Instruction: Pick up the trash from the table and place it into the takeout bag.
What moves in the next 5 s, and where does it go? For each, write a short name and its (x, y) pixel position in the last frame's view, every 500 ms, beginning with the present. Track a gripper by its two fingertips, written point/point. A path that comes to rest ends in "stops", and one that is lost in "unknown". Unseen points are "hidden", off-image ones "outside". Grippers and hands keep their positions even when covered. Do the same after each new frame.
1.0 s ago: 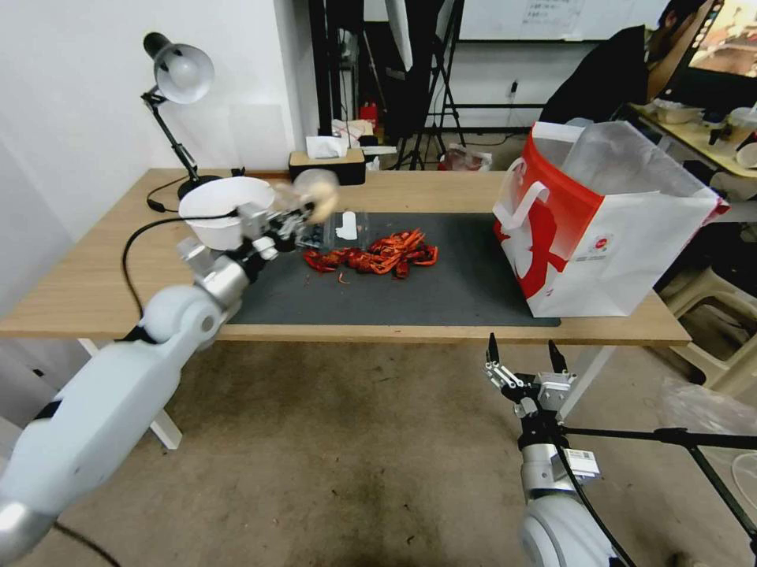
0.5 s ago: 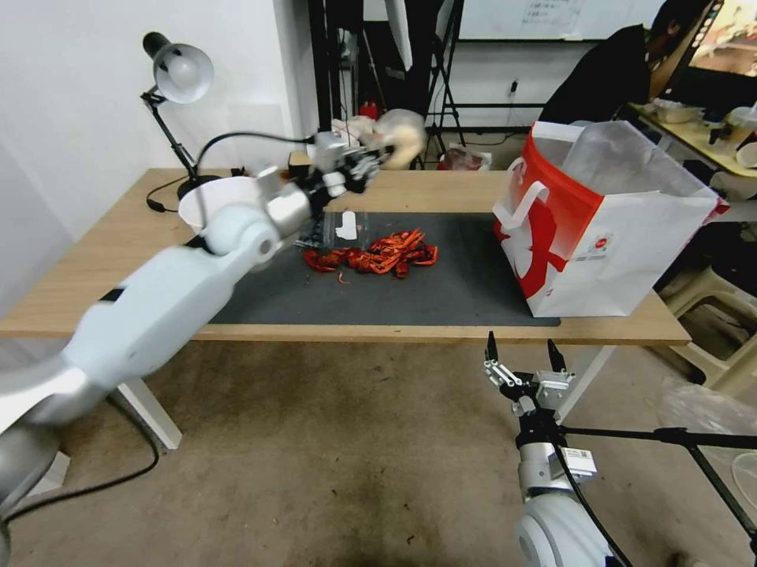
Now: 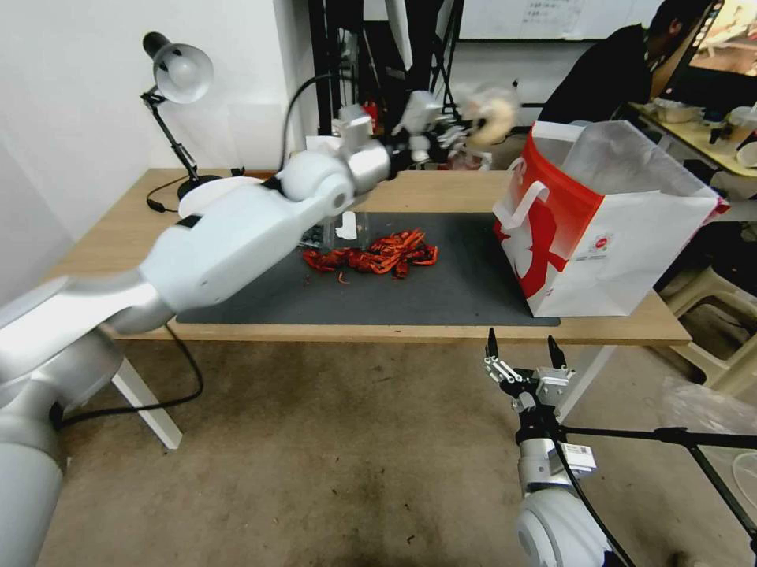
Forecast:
clear plastic drink cup: (488, 117) (548, 122) (595, 130) (593, 148) hidden hidden hidden hidden hidden hidden hidden
robot's left gripper: (513, 115)/(514, 116) (565, 125)/(566, 126) (601, 134)/(602, 135) (589, 148)/(590, 149) (591, 131)/(603, 155) (608, 82)/(651, 122) (491, 71)/(544, 84) (444, 100)/(493, 105) (341, 149)/(384, 153) (281, 199)/(325, 206) (241, 251)/(288, 258)

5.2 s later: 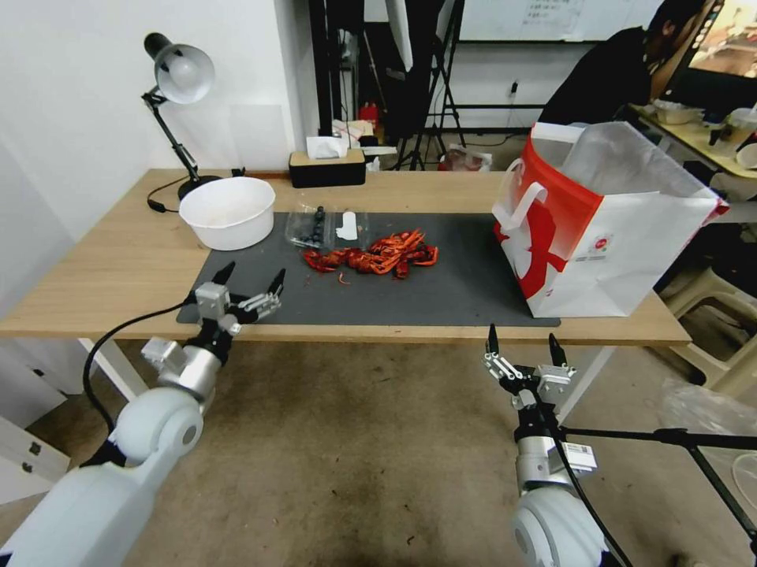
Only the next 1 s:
robot's left gripper: (236, 265)/(284, 272) (212, 288)/(263, 293) (205, 313)/(255, 316)

